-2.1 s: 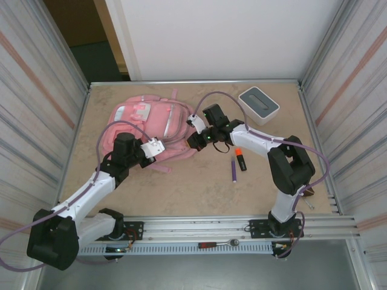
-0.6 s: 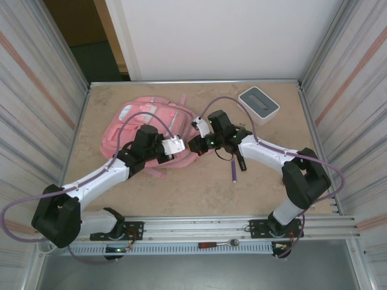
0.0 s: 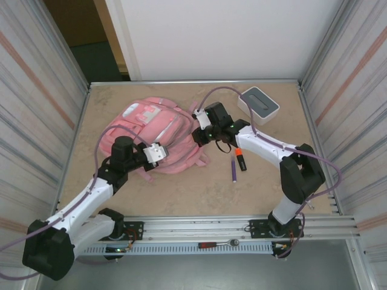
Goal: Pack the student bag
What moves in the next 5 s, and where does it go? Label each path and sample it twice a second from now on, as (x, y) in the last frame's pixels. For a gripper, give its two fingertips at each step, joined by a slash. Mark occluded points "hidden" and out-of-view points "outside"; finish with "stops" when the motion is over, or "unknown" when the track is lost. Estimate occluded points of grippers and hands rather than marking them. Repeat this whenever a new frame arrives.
pink backpack: (151, 135) (153, 135) (153, 137) (153, 140) (152, 142) (152, 142) (151, 141) (150, 143) stops
robot's left gripper: (164, 148)/(165, 149) (165, 140)/(173, 155) (177, 140)/(181, 148) (166, 148)/(166, 149) (159, 142)/(167, 155) (176, 139)/(181, 151) (174, 143)/(174, 144) (165, 148)/(165, 149) (165, 151)/(166, 152) stops
robot's right gripper: (194, 135)/(194, 135) (192, 134)/(192, 134) (190, 140)/(190, 140) (193, 135)/(193, 135) (191, 134)/(191, 134) (189, 136)/(189, 136) (189, 137)/(189, 137) (186, 135)/(186, 135) (186, 126)/(186, 126) stops

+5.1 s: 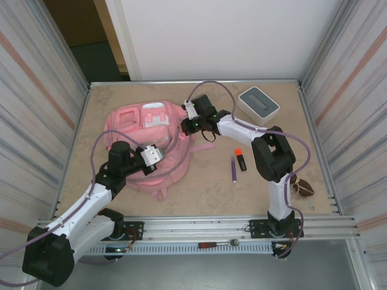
pink backpack: (148, 144) (148, 144) (148, 144) (153, 136) (158, 125) (157, 123) stops
robot's left gripper: (165, 153)/(165, 153) (165, 153)/(165, 154) (165, 153)/(166, 154) (166, 151)/(168, 154) (127, 132)/(141, 135) (128, 137)/(149, 137) (131, 131)/(153, 133) (128, 133)/(147, 135) (130, 138)/(143, 138) (134, 139)/(141, 139) (136, 139)/(139, 139)
robot's right gripper: (184, 126)/(184, 126) (188, 124)/(194, 123) (184, 113)/(193, 115) (197, 121)/(197, 121) (193, 138)/(195, 138) (180, 144)/(187, 142) stops

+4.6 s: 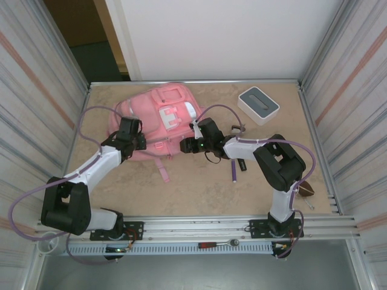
pink backpack: (156, 123) (156, 123) (159, 124) (164, 128) (166, 129) (168, 130) (168, 132) (169, 133) stops
robot's left gripper: (135, 139)/(141, 139) (136, 139)/(138, 139) (140, 140)/(140, 140) (156, 148)/(156, 148) (146, 151)/(147, 151) (159, 154)/(159, 154) (164, 156)/(164, 156) (158, 154)/(158, 154) (156, 154)/(156, 154) stops
robot's right gripper: (181, 145)/(189, 144) (182, 145)/(189, 144) (185, 149)/(197, 149) (188, 148)/(196, 150) (200, 138)/(201, 138) (195, 144)/(208, 146) (183, 154)/(187, 155) (198, 148)/(199, 148) (188, 153)/(194, 145) (174, 159)/(177, 151) (175, 154)/(176, 154)

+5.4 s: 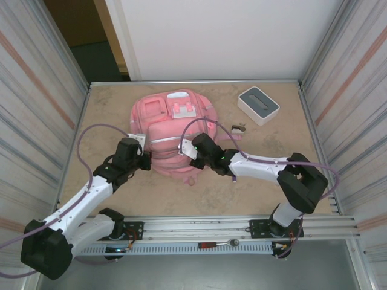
robot's left gripper: (148, 154)/(148, 154) (151, 154)/(151, 154) (151, 154)/(151, 154) (142, 152)/(142, 152) (143, 151)/(151, 152) (156, 159)/(162, 161) (153, 153)/(153, 153) (139, 147)/(148, 147) (168, 136)/(182, 149) (183, 136)/(192, 151) (183, 137)/(186, 141)
robot's right gripper: (191, 151)/(192, 150) (185, 155)/(189, 146) (164, 156)/(168, 147) (172, 151)/(173, 150) (174, 150)/(174, 150) (174, 150)/(174, 149) (175, 149)/(175, 148) (174, 151)/(176, 148) (205, 126)/(216, 121) (224, 134)/(237, 133) (226, 136)/(238, 136)

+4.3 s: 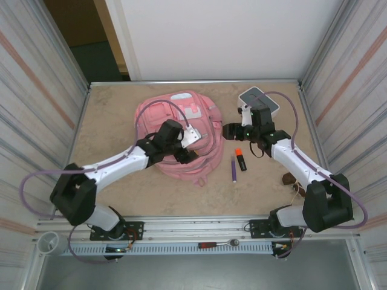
purple pen: (233, 170) (233, 170) (233, 170) (233, 169) (218, 155) (193, 134) (187, 127) (183, 124) stops
black highlighter with orange cap: (241, 159) (241, 159) (241, 159) hidden hidden (242, 159) (242, 159) (242, 159) (242, 159) (239, 159) (214, 137)
robot's left gripper: (185, 136)/(195, 152) (182, 134)/(189, 144) (184, 136)/(185, 137) (183, 132)/(184, 133) (177, 125)/(178, 126) (177, 122)/(178, 122) stops
robot's right gripper: (224, 129)/(237, 128) (225, 134)/(238, 133) (225, 153)/(237, 152) (231, 167)/(237, 167) (222, 148)/(224, 148) (183, 131)/(184, 131) (178, 125)/(182, 129) (203, 130)/(212, 132) (231, 149)/(247, 150) (235, 156)/(240, 156) (212, 132)/(216, 132)

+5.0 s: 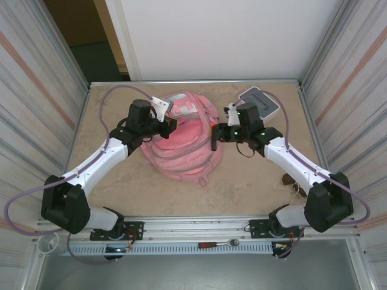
black highlighter with orange cap: (214, 137) (202, 134) (189, 132) (177, 130) stops
small stapler: hidden hidden hidden hidden hidden hidden (242, 127) (241, 126) (217, 125) hidden hidden
robot's right gripper: (211, 132)/(215, 132) (179, 132)/(182, 134) (182, 125)/(188, 129) (227, 120)/(241, 123) (234, 131)/(250, 130) (235, 135)/(251, 133) (236, 125)/(251, 125) (239, 126)/(245, 126) (213, 122)/(220, 120) (178, 131)/(184, 130) (177, 132)/(188, 129)

